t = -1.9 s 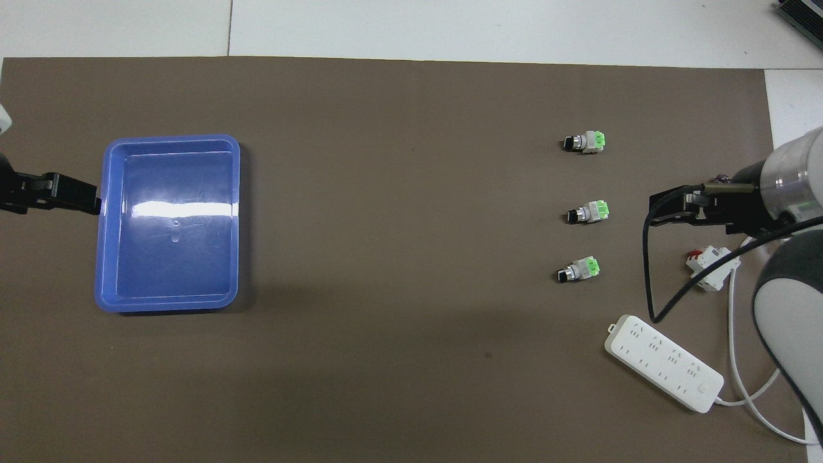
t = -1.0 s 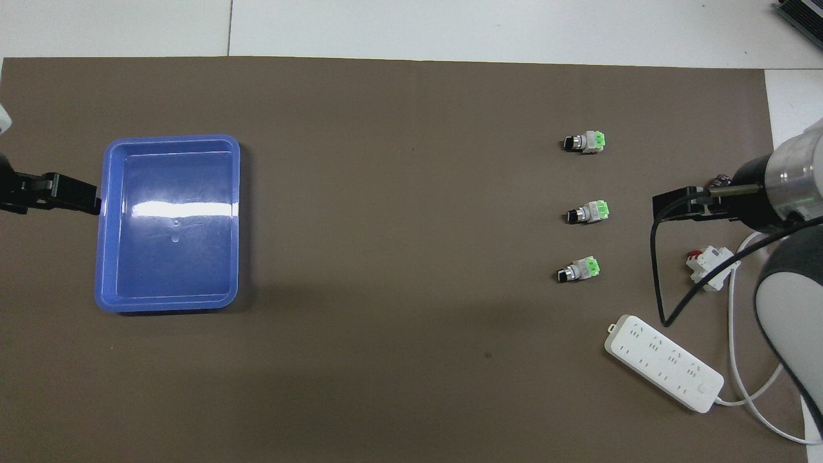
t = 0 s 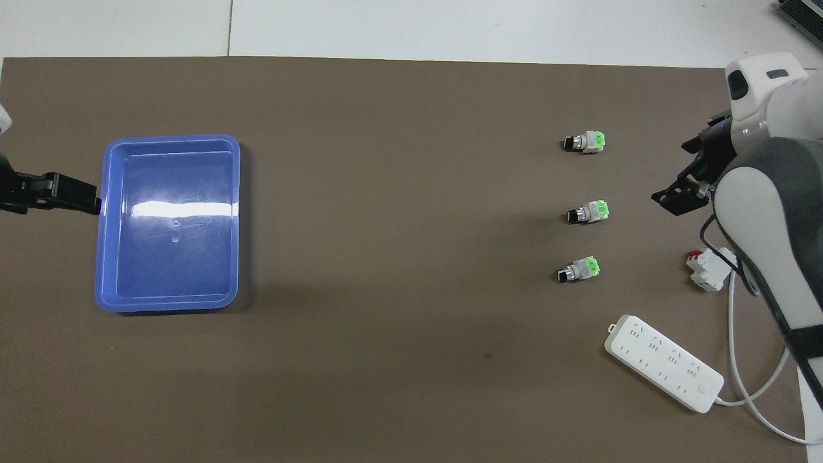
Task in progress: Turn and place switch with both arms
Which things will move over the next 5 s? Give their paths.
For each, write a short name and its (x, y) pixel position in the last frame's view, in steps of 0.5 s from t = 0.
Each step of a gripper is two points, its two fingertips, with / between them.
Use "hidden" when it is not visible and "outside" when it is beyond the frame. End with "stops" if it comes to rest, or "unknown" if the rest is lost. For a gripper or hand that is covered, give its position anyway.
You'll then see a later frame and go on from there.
grey and green switch with black knob: (585, 141) (585, 141) (585, 141) (585, 141) (585, 141) (584, 140) (579, 135) (549, 136) (477, 149) (395, 165) (341, 178)
robot's left gripper: (95, 205)/(26, 205) (95, 205)/(26, 205) (95, 205)/(26, 205) (95, 205)/(26, 205) (95, 205)/(26, 205) (95, 205)/(26, 205) (95, 205)/(26, 205) (97, 205)/(28, 204) (141, 195)/(80, 195) (252, 184)/(208, 185) (296, 180)/(268, 176)
robot's right gripper: (688, 151)/(659, 198) (647, 114)/(642, 164) (623, 102)/(624, 149) (605, 107)/(607, 150) (593, 120)/(595, 160) (591, 129)/(591, 163) (590, 133)/(590, 151) (559, 126)/(559, 146) (477, 138)/(477, 161) (397, 159)/(396, 184) (343, 167)/(340, 193)

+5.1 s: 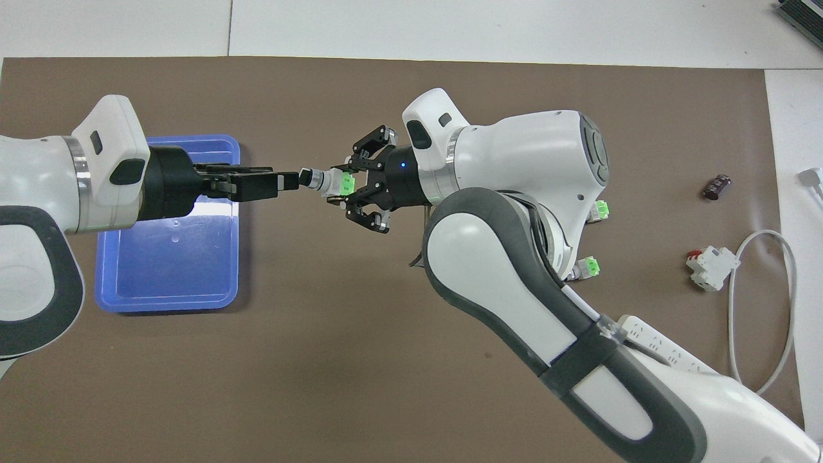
robot's left gripper: (296, 177)/(272, 172) (292, 174)/(271, 165) (304, 169)/(284, 160) (314, 165)/(294, 156) (319, 179)/(301, 169) (318, 188)/(304, 177) (310, 185)/(305, 181) (309, 185)/(305, 182) (310, 183)/(306, 181) (314, 174)/(310, 174) (316, 171)/(312, 173)

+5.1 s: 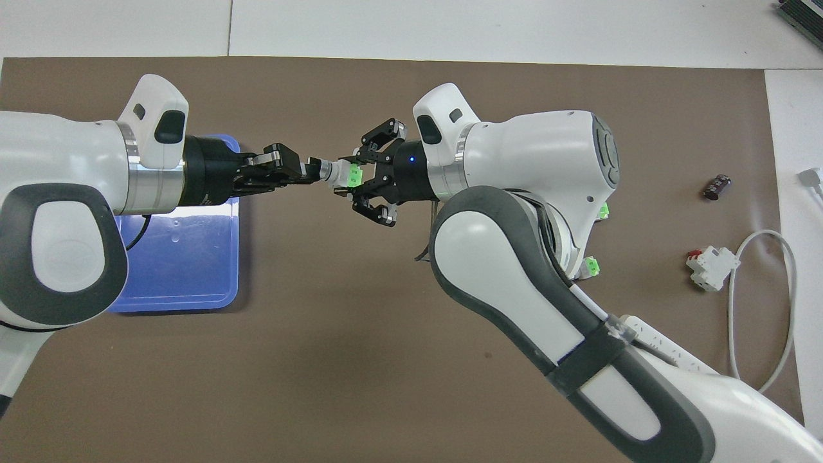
grey and green switch with black knob: (334, 172) (336, 170) (336, 170) (337, 169) (338, 168) (331, 167) (284, 186) (194, 218) (135, 242) (139, 250) (145, 278)
robot's left gripper: (316, 170)/(312, 173) (319, 166)/(315, 170) (318, 164)/(315, 170) (320, 162)/(318, 168) (321, 161)/(319, 167) (321, 158)/(318, 164) (278, 180)/(274, 184) (180, 213)/(176, 216) (115, 239)/(110, 240) (108, 235)/(91, 237) (94, 208)/(57, 210)
robot's right gripper: (343, 163)/(339, 189) (344, 161)/(340, 187) (344, 161)/(340, 187) (346, 160)/(342, 186) (346, 159)/(342, 186) (347, 150)/(340, 210) (378, 134)/(370, 194) (452, 114)/(446, 175) (529, 130)/(506, 191) (600, 138)/(550, 181) (663, 162)/(597, 170)

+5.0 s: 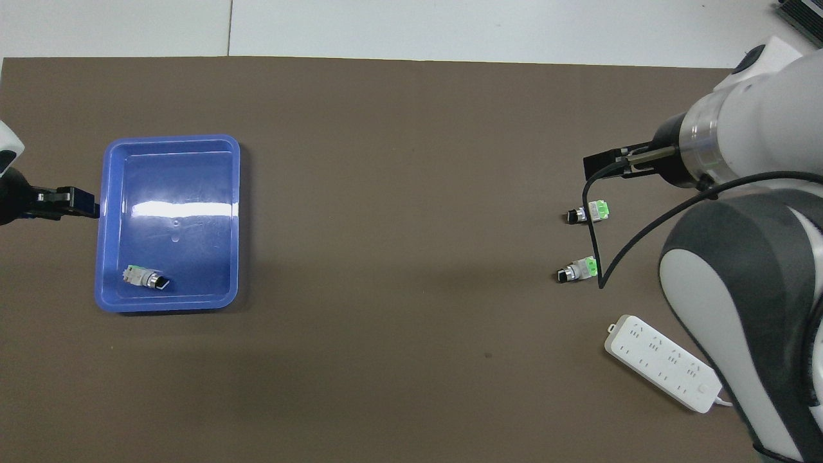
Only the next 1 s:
robot's left gripper: (95, 208)/(57, 211) (81, 213)/(39, 213) (90, 230)/(39, 226)
robot's right gripper: (662, 160)/(595, 169) (704, 219)/(633, 214) (726, 220)/(657, 208)

